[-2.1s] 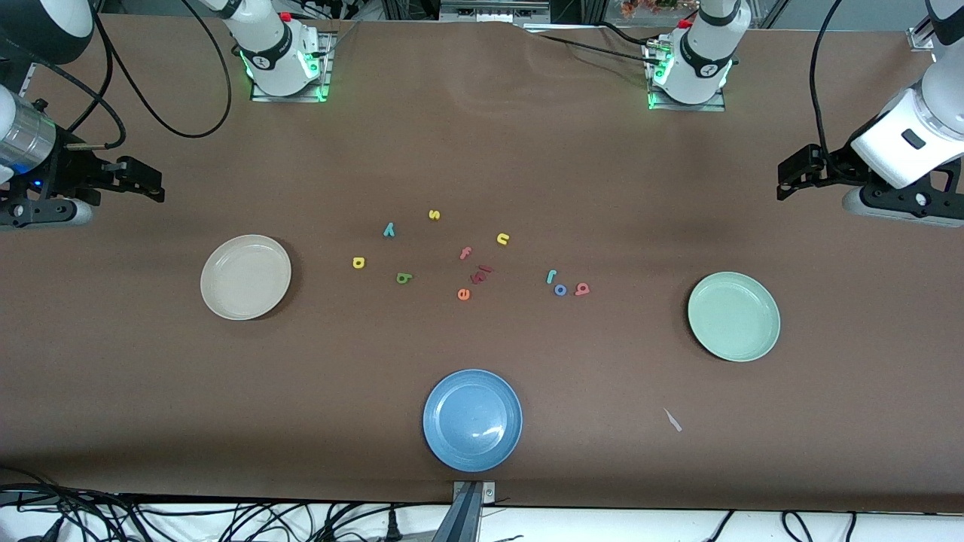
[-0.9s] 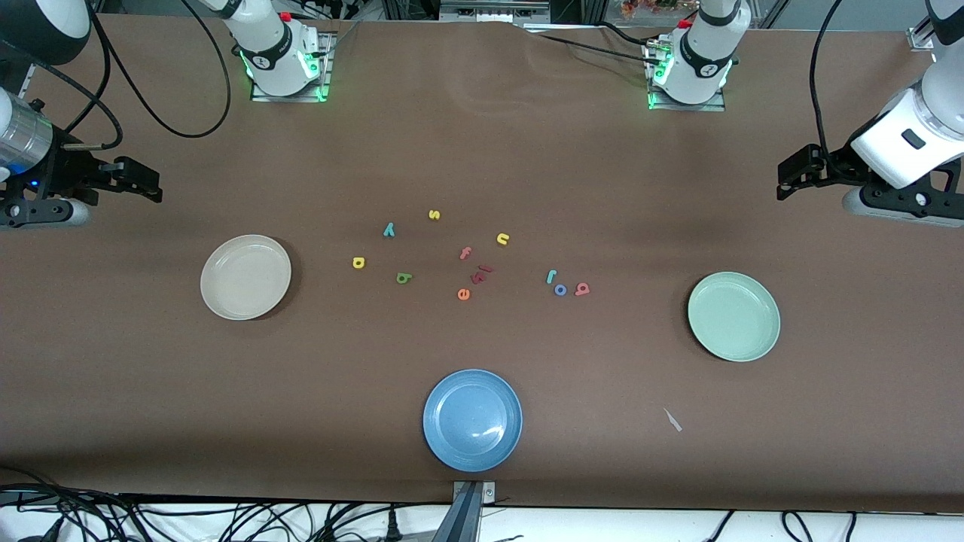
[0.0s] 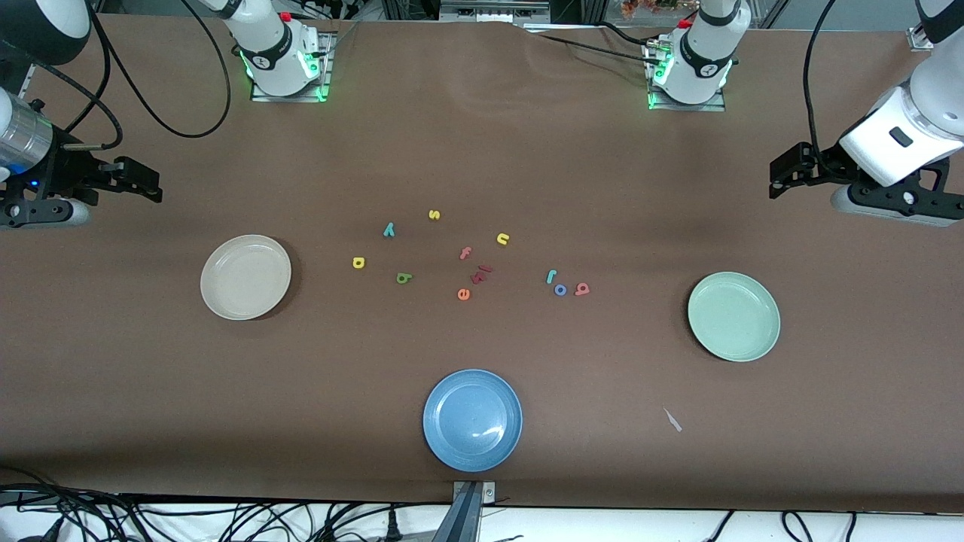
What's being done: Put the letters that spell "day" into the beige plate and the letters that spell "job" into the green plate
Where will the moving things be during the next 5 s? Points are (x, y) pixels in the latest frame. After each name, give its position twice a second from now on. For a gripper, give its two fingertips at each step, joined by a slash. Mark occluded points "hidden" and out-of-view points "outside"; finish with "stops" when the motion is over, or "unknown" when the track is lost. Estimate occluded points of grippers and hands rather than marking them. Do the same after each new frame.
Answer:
robot's left gripper: (772, 193)/(833, 203) (769, 193)/(830, 202) (769, 193)/(830, 202) (769, 193)/(830, 202) (769, 192)/(830, 202) (769, 192)/(830, 202) (769, 192)/(830, 202) (769, 192)/(830, 202) (769, 192)/(830, 202) (755, 195)/(816, 206) (690, 211)/(743, 226)

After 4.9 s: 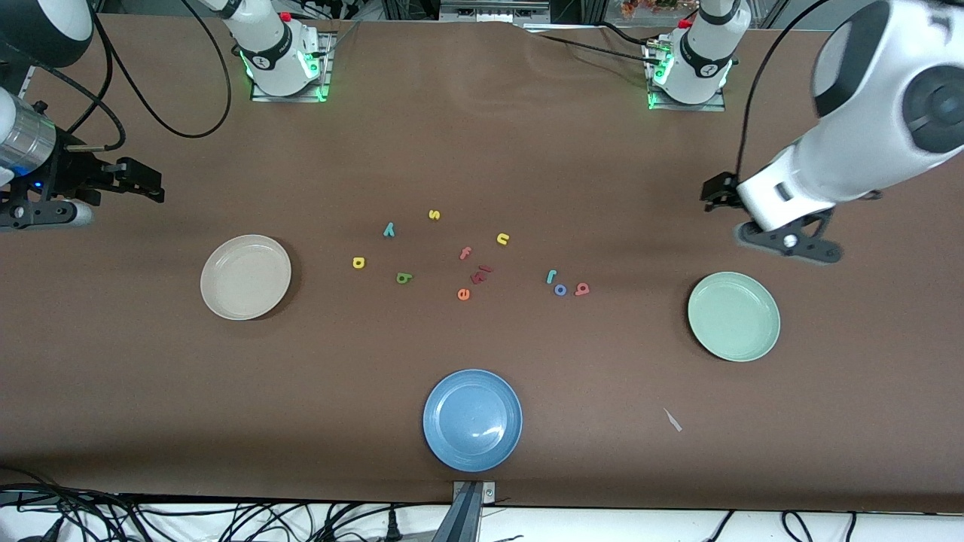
robot's left gripper: (711, 206)/(765, 219) (618, 252)/(665, 266) (554, 282)/(595, 289) (544, 284)/(580, 291) (531, 282)/(570, 288) (529, 291)/(568, 283) (543, 296)/(564, 283) (549, 298)/(568, 284) (553, 295)/(562, 289) (570, 300)/(580, 293) (650, 312)/(662, 308)
robot's right gripper: (103, 201)/(161, 198) (150, 204)/(207, 196) (239, 211)/(290, 198) (293, 233)/(340, 229) (316, 239)/(356, 241) (327, 243)/(365, 246) (337, 251)/(373, 253) (340, 256)/(373, 257) (341, 260)/(374, 262) stops

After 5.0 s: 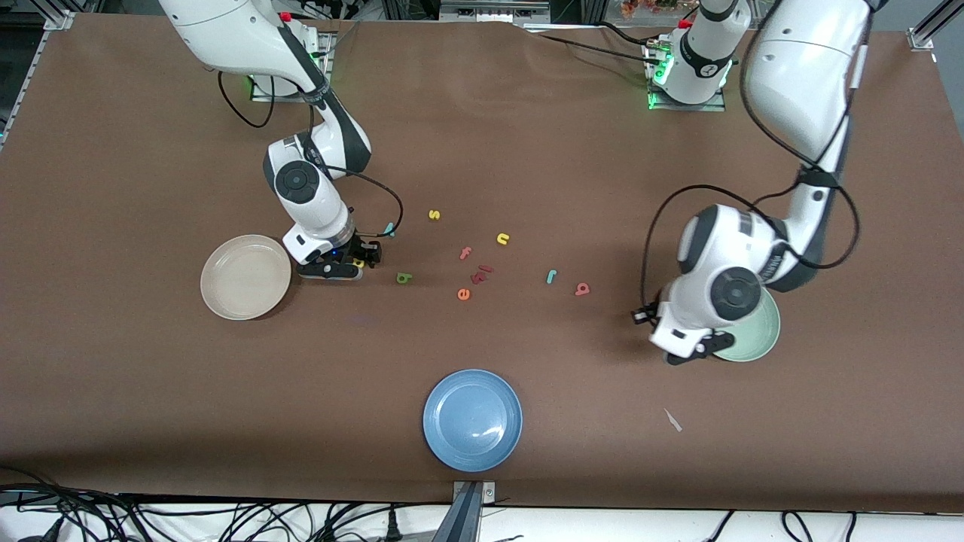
yellow letter d: (359, 262) (359, 262) hidden hidden (264, 257) (265, 262) hidden hidden (267, 263) stops
robot's left gripper: (643, 311)/(655, 307) (722, 321)/(734, 322) (712, 322)/(737, 325) (647, 300)/(692, 302) (578, 280)/(619, 274) (531, 269)/(570, 269) (530, 272)/(562, 280) (534, 273)/(553, 279) (542, 277)/(547, 278) (580, 289)/(584, 291) (657, 295)/(662, 296)
robot's right gripper: (344, 264)/(371, 265) (348, 266)/(366, 267) (351, 265)/(362, 266) (318, 267)/(330, 267) (264, 259)/(276, 258) (242, 262)/(265, 258) (268, 257)/(307, 252) (333, 237)/(371, 238) (365, 229)/(402, 233) (373, 226)/(408, 231) (379, 228)/(403, 231)

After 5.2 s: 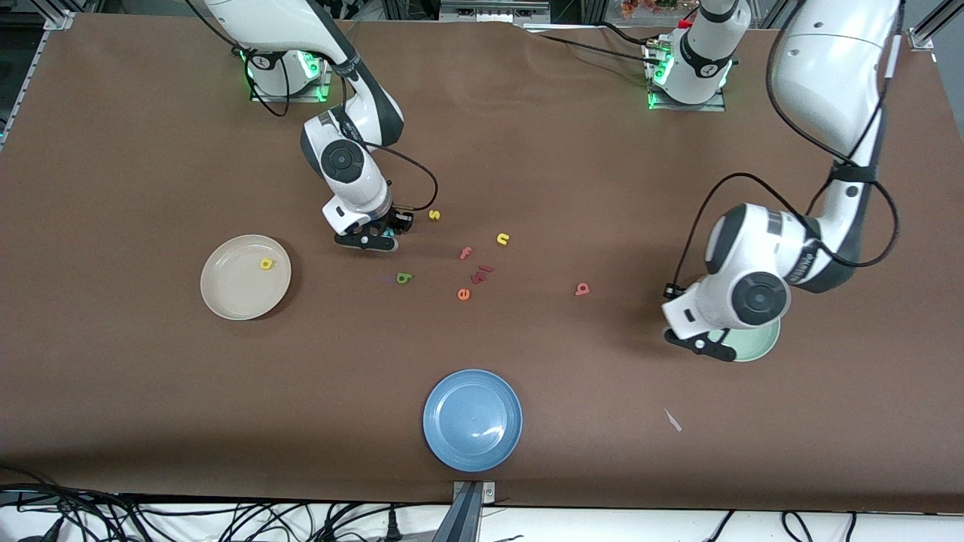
teal letter y: (389, 230) (372, 239) (355, 247) (331, 258) (291, 271) (259, 282) hidden hidden (259, 285) stops
robot's left gripper: (684, 299)/(689, 301) (726, 312)/(731, 314) (701, 303)/(723, 315) (640, 287)/(679, 302) (574, 278)/(614, 283) (565, 287)/(593, 288) (570, 289)/(594, 289) (568, 290)/(592, 290) (574, 291)/(588, 290) (603, 295)/(618, 295) (691, 306)/(705, 309)
robot's right gripper: (382, 230)/(399, 232) (386, 231)/(394, 232) (382, 237)/(389, 238) (316, 253)/(323, 252) (260, 262)/(267, 261) (243, 276)/(268, 272) (277, 279)/(319, 274) (329, 281)/(370, 282) (364, 277)/(403, 282) (389, 275)/(427, 280) (389, 277)/(426, 281)

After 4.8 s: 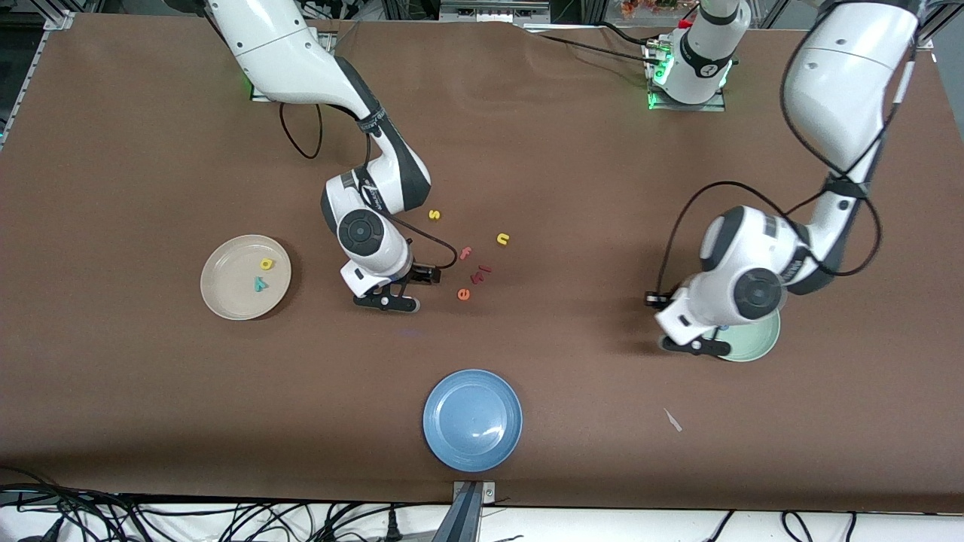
green letter a: hidden hidden (404, 277) (404, 277) (404, 277) (400, 278) (377, 279) (319, 276) (271, 272) (252, 270) hidden
robot's left gripper: (655, 302)/(670, 304) (732, 303)/(746, 307) (738, 298)/(765, 309) (722, 273)/(766, 291) (745, 235)/(799, 255) (775, 236)/(830, 250) (785, 196)/(844, 207) stops
robot's right gripper: (390, 276)/(428, 281) (389, 277)/(424, 281) (390, 273)/(418, 277) (393, 273)/(414, 276) (396, 274)/(410, 276) (396, 275)/(410, 277) (368, 277)/(383, 278) (306, 271)/(321, 269) (246, 270)/(262, 267) (229, 271)/(270, 264) (244, 268)/(287, 262)

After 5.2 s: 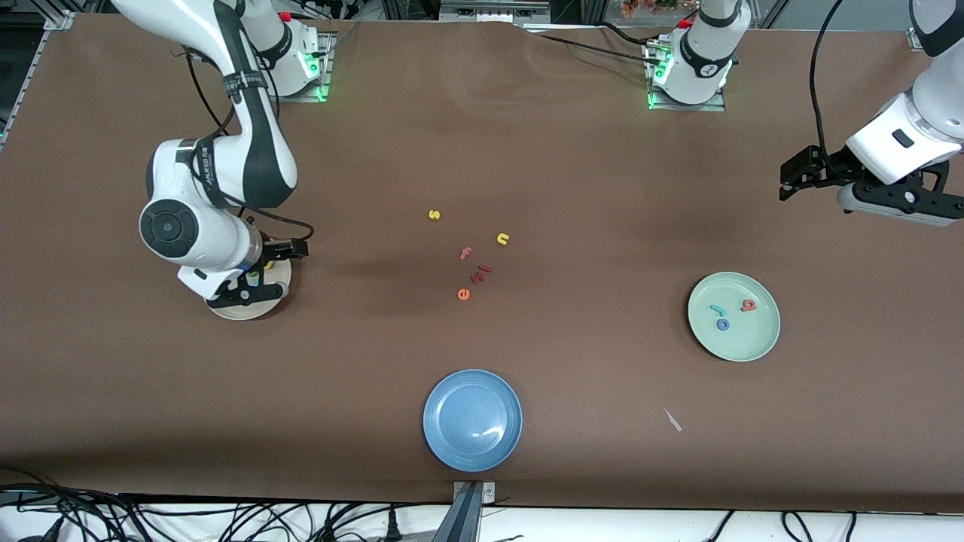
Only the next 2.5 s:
robot's right gripper: (253, 261)/(297, 255) (252, 246)/(300, 236) (167, 201)/(220, 196) (112, 173)/(170, 171) (103, 181)/(160, 179) (97, 194)/(155, 192)

